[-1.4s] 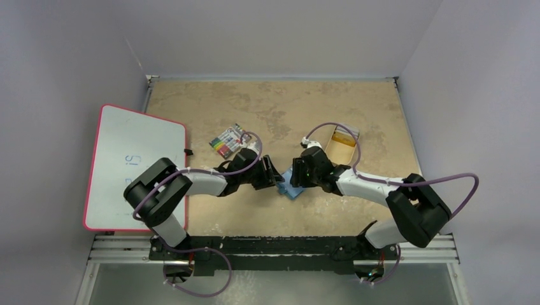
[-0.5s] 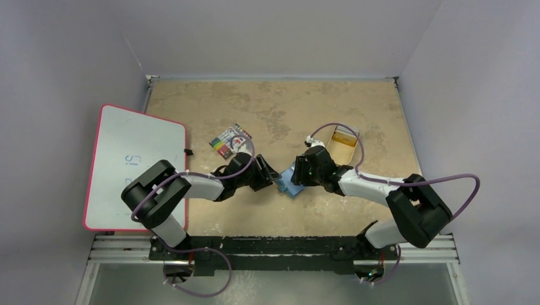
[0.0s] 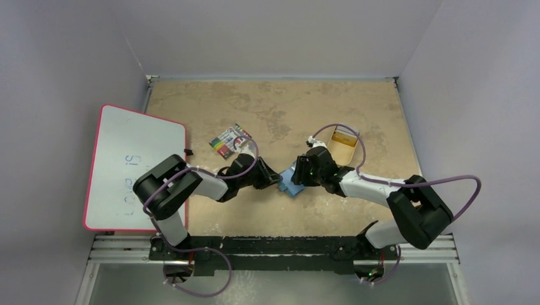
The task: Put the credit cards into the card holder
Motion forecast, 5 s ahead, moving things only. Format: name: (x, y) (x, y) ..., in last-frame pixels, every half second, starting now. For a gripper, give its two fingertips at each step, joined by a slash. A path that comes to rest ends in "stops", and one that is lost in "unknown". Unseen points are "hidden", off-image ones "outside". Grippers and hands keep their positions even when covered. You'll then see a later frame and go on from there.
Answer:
blue card holder: (292, 181) (289, 181) (285, 181) (283, 181) (284, 180) (285, 183) (283, 190) stops
robot's left gripper: (279, 179)/(282, 177) (272, 176)/(273, 176) (265, 178)/(269, 177) (266, 179)/(270, 176) (268, 172)/(269, 171) (268, 175)/(269, 174) (267, 182)/(268, 181) stops
robot's right gripper: (292, 179)/(302, 179) (291, 174)/(301, 174) (291, 180)/(301, 180) (290, 179)/(299, 180) (290, 177)/(300, 176) (308, 131)/(320, 129) (331, 123)/(343, 115) (340, 133)/(349, 123) (343, 130)/(351, 121) (345, 126)/(349, 121) (342, 125)/(347, 119)

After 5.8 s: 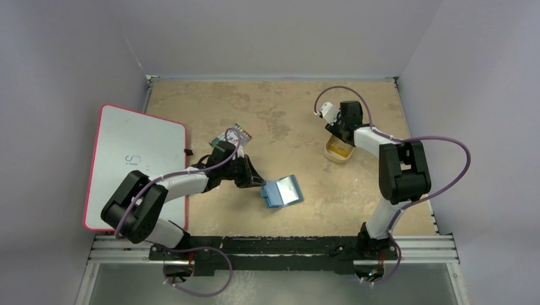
gold credit card with black stripe: hidden hidden hidden hidden hidden hidden (321, 112) (305, 132) (290, 157) (284, 166) (285, 173)
beige oval card tray: (342, 144) (342, 144) (343, 143) (343, 142) (343, 142) (346, 139) (348, 136) (349, 135) stops
robot's right gripper: (345, 133)/(352, 124) (346, 132)/(352, 125) (347, 130)/(352, 125) (350, 129)/(352, 126) (350, 128)/(352, 126) (352, 126)/(352, 126) (337, 111)/(337, 111) (301, 118)/(301, 118) (288, 164)/(288, 164) (290, 158)/(290, 158) (285, 172)/(285, 172)

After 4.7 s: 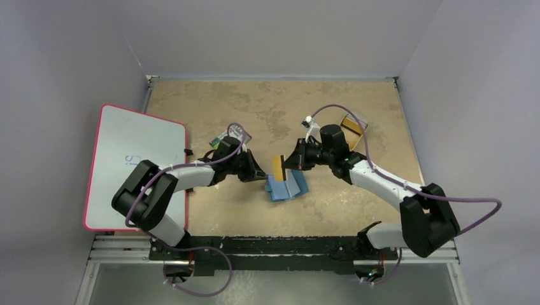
gold credit card with black stripe: (280, 168) (289, 178) stops
robot's right gripper: (283, 164)/(283, 164) (292, 174)/(292, 174) (289, 176)/(289, 176) (289, 177)/(289, 177) (290, 177)/(290, 177) (293, 173)/(293, 173) (292, 175)/(292, 175) (292, 177)/(292, 177) (292, 178)/(292, 178) (292, 172)/(292, 172) (290, 174)/(290, 174)

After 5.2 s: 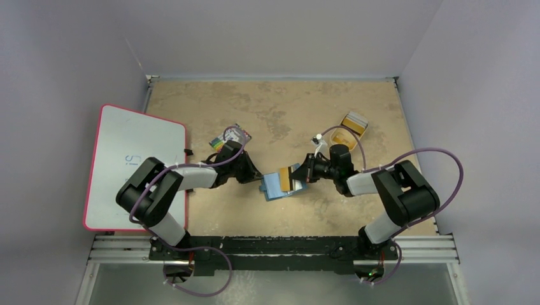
gold credit card with black stripe: (286, 179) (286, 183) (285, 183) (282, 183) (279, 184) (276, 183) (271, 183) stops
robot's left gripper: (261, 177)/(262, 176) (260, 176)/(261, 176) (260, 176)/(261, 176) (259, 176)/(260, 176) (258, 176)/(259, 176) (258, 176)/(259, 176) (258, 175)/(258, 175) (255, 169)/(258, 168) (259, 167)/(266, 164) (266, 171)/(272, 167) (262, 173)/(269, 169)
robot's right gripper: (289, 176)/(289, 176) (289, 180)/(289, 180) (287, 180)/(287, 180) (285, 180)/(285, 180) (282, 178)/(285, 178) (282, 178)/(286, 179) (276, 182)/(277, 182) (275, 180)/(279, 180) (281, 174)/(284, 174) stops

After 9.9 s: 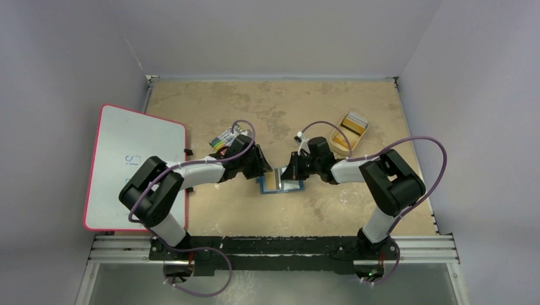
robot's left gripper: (263, 173)/(271, 170) (264, 173)/(272, 170) (265, 170)/(273, 167) (264, 173)/(272, 170) (265, 172)/(273, 169) (270, 172)/(278, 168) (270, 172)/(278, 167) (271, 169)/(278, 164) (284, 168)/(287, 165) (268, 169)/(275, 165) (265, 171)/(273, 167)

